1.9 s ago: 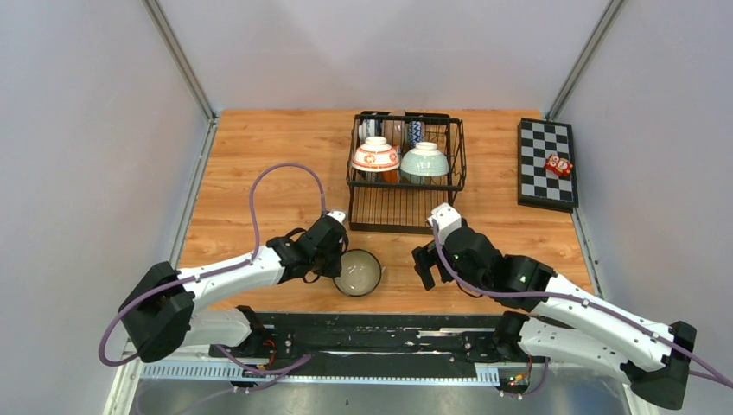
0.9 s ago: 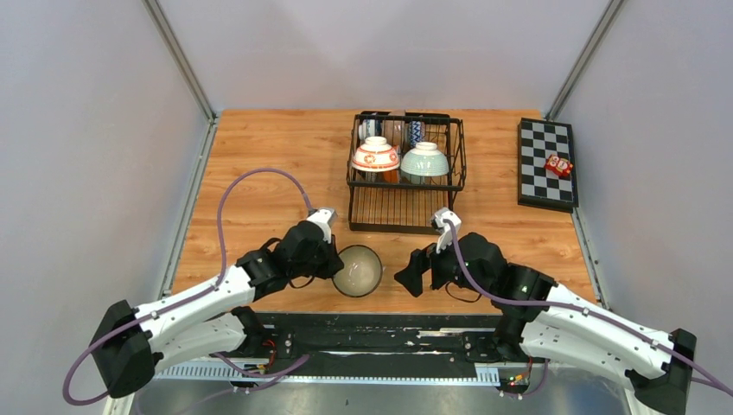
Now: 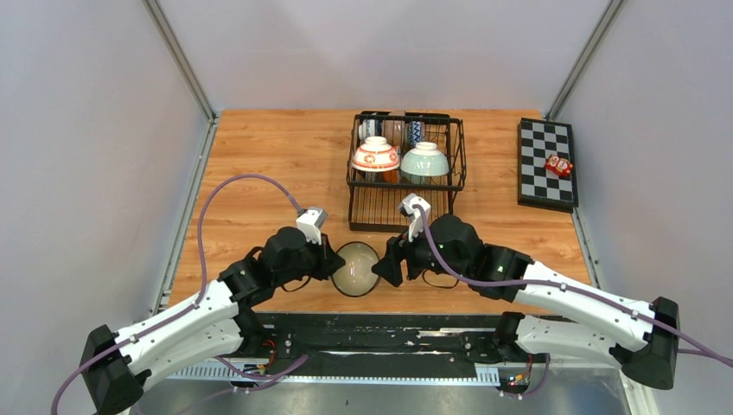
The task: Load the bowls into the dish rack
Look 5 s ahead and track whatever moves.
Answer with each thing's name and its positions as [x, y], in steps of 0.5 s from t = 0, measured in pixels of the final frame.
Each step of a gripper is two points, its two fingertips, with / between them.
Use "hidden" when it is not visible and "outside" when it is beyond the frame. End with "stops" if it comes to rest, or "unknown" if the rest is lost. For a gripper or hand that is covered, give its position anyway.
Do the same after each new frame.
dark blue bowl: [356, 268] [353, 267] [351, 263] [350, 258] [351, 254] [352, 252] stops
robot's left gripper: [344, 260]/[344, 260] [341, 259]/[341, 259] [340, 252]/[340, 252] [340, 247]/[341, 247] [341, 243]/[342, 244] [344, 241]/[344, 241] [345, 239]/[345, 239] [345, 237]/[345, 238] [345, 235]/[345, 235] [345, 234]/[351, 237] [343, 240]/[356, 245]
robot's right gripper: [372, 268]/[389, 253] [365, 270]/[389, 250] [357, 272]/[380, 253] [356, 269]/[375, 251] [357, 268]/[377, 250] [354, 269]/[373, 250] [351, 266]/[371, 247] [348, 263]/[368, 245] [351, 257]/[370, 242] stops

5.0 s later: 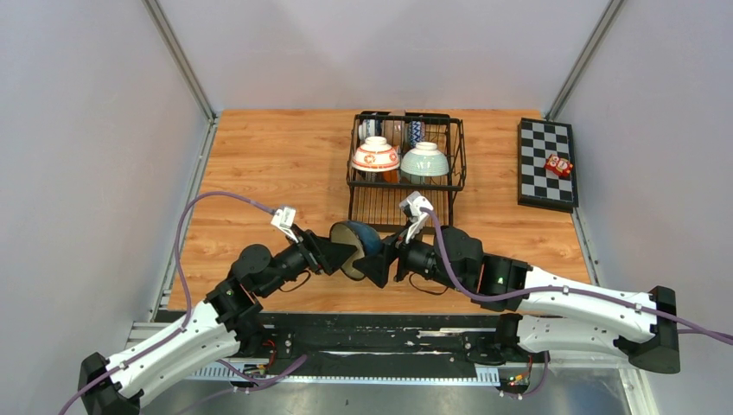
dark blue bowl: [356, 249] [368, 238] [374, 230] [377, 225] [377, 220] [378, 218] [381, 216] [388, 215] stops
robot's left gripper: [342, 241]/[356, 246] [328, 232]/[348, 237] [313, 235]/[338, 239] [297, 232]/[325, 238] [286, 234]/[315, 243] [273, 233]/[304, 245] stops
robot's right gripper: [354, 261]/[373, 244] [363, 252]/[385, 235] [367, 248]/[390, 228] [371, 244]/[390, 219] [376, 238]/[386, 213] [373, 234]/[375, 209] [381, 233]/[382, 208] [387, 232]/[389, 207] stops

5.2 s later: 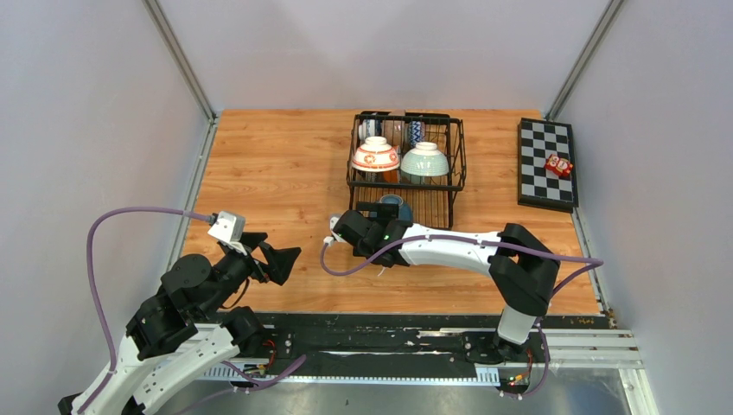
dark blue bowl: [393, 213] [393, 213] [388, 206] [385, 205] [385, 205] [386, 205] [386, 205] [386, 205] [386, 205] [385, 205] [371, 217]
black wire dish rack: [405, 173] [405, 173] [405, 173] [405, 173] [405, 173] [405, 173] [405, 173] [405, 173] [404, 173] [402, 173] [387, 182]
red and white patterned bowl: [376, 155] [376, 155] [377, 153] [377, 152] [377, 152] [377, 152] [377, 152] [377, 152] [376, 152] [375, 152] [358, 164]
pale green bowl: [425, 160] [425, 160] [425, 160] [425, 160] [425, 160] [425, 160] [425, 160] [425, 160] [423, 159] [422, 160] [406, 172]
robot's left gripper: [268, 233]/[299, 246] [267, 233]/[299, 245] [266, 232]/[298, 244] [268, 233]/[300, 244] [274, 233]/[307, 241] [288, 218]/[324, 224] [308, 167]/[342, 170] [325, 148]/[352, 150] [341, 146]/[352, 147] [350, 147]/[351, 147] [334, 162]/[334, 162]
robot's right gripper: [389, 235]/[391, 206] [386, 238]/[390, 207] [386, 245]/[397, 213] [389, 252]/[406, 222] [397, 247]/[425, 225] [431, 224]/[468, 210] [460, 178]/[500, 173] [458, 158]/[487, 156] [458, 151]/[475, 151] [459, 151]/[460, 151] [443, 160]/[443, 160]

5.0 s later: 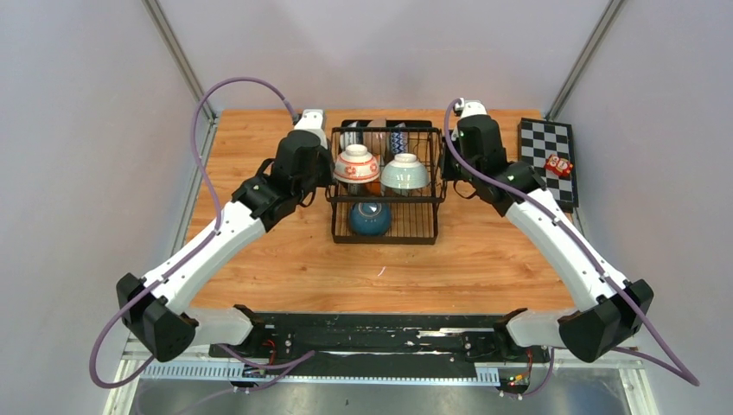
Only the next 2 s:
robot's left gripper: [332, 163]/[332, 163] [325, 175]/[327, 175] [308, 171]/[327, 173] [277, 177]/[315, 184] [267, 205]/[303, 213]
robot's right gripper: [441, 162]/[441, 162] [436, 168]/[437, 168] [438, 164]/[455, 162] [446, 183]/[484, 177] [450, 205]/[486, 204]

